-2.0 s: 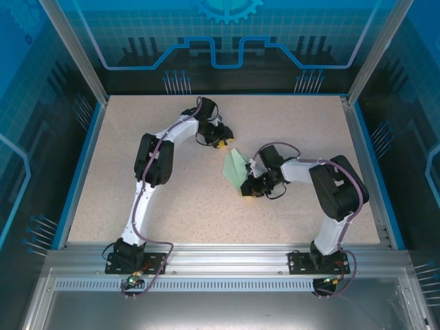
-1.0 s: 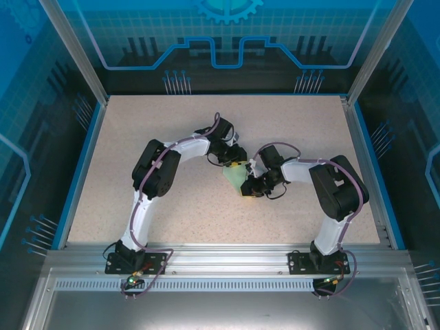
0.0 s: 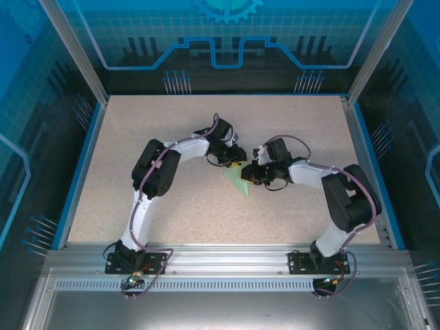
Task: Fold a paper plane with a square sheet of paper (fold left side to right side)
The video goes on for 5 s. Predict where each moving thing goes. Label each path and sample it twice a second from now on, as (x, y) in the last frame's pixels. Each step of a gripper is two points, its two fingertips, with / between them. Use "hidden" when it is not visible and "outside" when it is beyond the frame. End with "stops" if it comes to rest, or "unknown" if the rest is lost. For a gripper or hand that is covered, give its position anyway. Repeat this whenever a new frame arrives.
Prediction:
light green folded paper: (237, 171) (237, 171) (237, 171) (237, 171) (237, 171) (237, 171) (237, 171) (238, 172) (241, 164) (252, 127) (255, 133)
robot's left gripper: (240, 165)/(245, 162) (240, 165)/(245, 162) (239, 164)/(245, 162) (239, 164)/(245, 162) (239, 164)/(245, 162) (239, 164)/(246, 161) (230, 153)/(239, 149) (234, 167)/(241, 164) (243, 160)/(243, 160) (250, 119)/(251, 119) (254, 125)/(254, 125)
robot's right gripper: (240, 177)/(241, 178) (235, 178)/(237, 179) (237, 181)/(239, 182) (242, 189)/(244, 190) (245, 195)/(248, 196) (253, 197)/(259, 198) (260, 183)/(272, 185) (264, 190)/(277, 192) (266, 183)/(281, 188) (271, 151)/(279, 152) (259, 157)/(262, 152)

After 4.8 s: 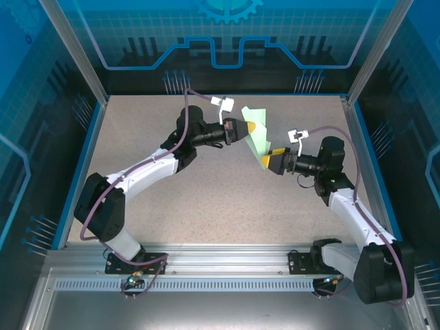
light green folded paper: (256, 133) (254, 133) (258, 134) (243, 151) (237, 170) (237, 170) (238, 171) (239, 172) (241, 172) stops
robot's left gripper: (254, 126)/(254, 126) (255, 127)/(255, 127) (241, 126)/(251, 130) (174, 126)/(193, 119) (158, 136)/(178, 125) (164, 139)/(183, 128) (211, 162)/(225, 153) (232, 163)/(235, 161) (238, 158)/(238, 158) (240, 161)/(240, 161) (224, 158)/(233, 158)
robot's right gripper: (262, 158)/(266, 154) (258, 156)/(259, 154) (262, 156)/(263, 156) (259, 167)/(260, 166) (246, 183)/(248, 179) (231, 200)/(247, 185) (248, 181)/(264, 181) (258, 175)/(268, 178) (258, 161)/(263, 163) (251, 165)/(252, 165) (251, 166)/(251, 166)

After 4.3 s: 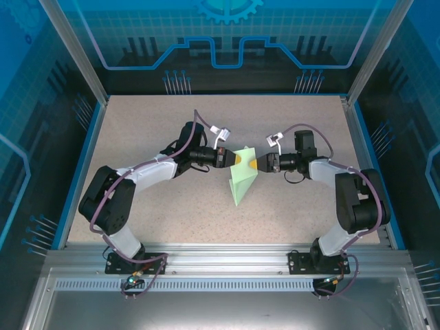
light green folded paper: (243, 173) (243, 174) (243, 175) (243, 175) (241, 176) (239, 177) (238, 177) (238, 177) (235, 179) (239, 179) (240, 181)
robot's left gripper: (240, 160)/(240, 160) (235, 161)/(240, 162) (216, 151)/(227, 154) (237, 195)/(249, 203) (235, 190)/(247, 198) (232, 193)/(241, 199) (234, 194)/(239, 197) (237, 194)/(237, 195) (237, 190)/(237, 190) (241, 193)/(242, 194) (242, 194)/(242, 194)
robot's right gripper: (250, 164)/(253, 164) (251, 166)/(251, 166) (253, 171)/(253, 171) (254, 171)/(254, 171) (251, 171)/(251, 171) (248, 172)/(249, 173) (247, 171)/(249, 173) (247, 168)/(254, 173) (261, 166)/(271, 173) (250, 169)/(260, 178) (246, 174)/(251, 179)

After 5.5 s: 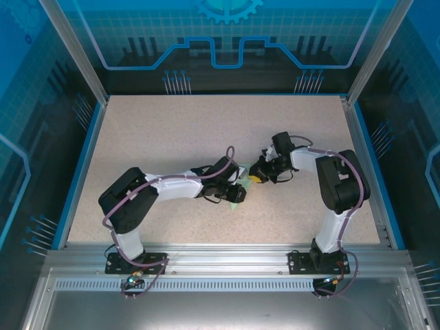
robot's left gripper: (239, 196)/(243, 197) (235, 193)/(247, 200) (230, 193)/(239, 199) (232, 195)/(237, 198) (231, 197)/(239, 204) (231, 204)/(237, 208) (231, 207)/(234, 209) (232, 208)/(233, 209) (231, 207)/(237, 211) (234, 197)/(240, 200) (231, 198)/(239, 202)

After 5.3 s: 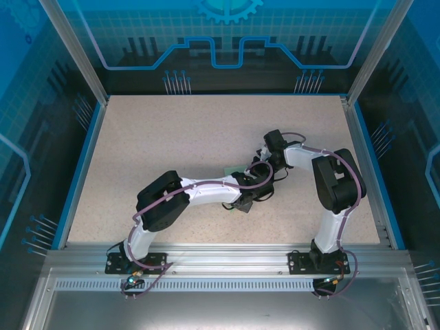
light green folded paper: (235, 184) (234, 184) (223, 184) (220, 183) stops
robot's left gripper: (232, 198)/(238, 201) (233, 199)/(234, 200) (224, 199)/(224, 199) (223, 198)/(223, 198) (222, 197)/(222, 197) (221, 197)/(221, 197) (221, 197)/(224, 196) (210, 188)/(219, 185) (212, 182)/(217, 179) (215, 181)/(219, 179) (217, 181)/(217, 181)
robot's right gripper: (246, 180)/(247, 180) (244, 172)/(251, 176) (258, 165)/(267, 172) (241, 173)/(249, 177) (229, 176)/(235, 178) (223, 179)/(228, 181) stops

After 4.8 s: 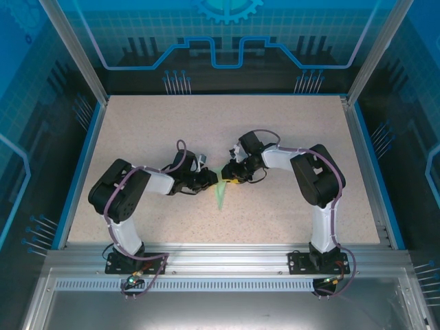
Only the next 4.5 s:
robot's right gripper: (222, 180)/(227, 181) (222, 180)/(227, 181) (223, 176)/(229, 178) (220, 174)/(223, 175) (219, 175)/(223, 176) (221, 177)/(225, 178) (222, 177)/(225, 178) (220, 172)/(223, 174) stops

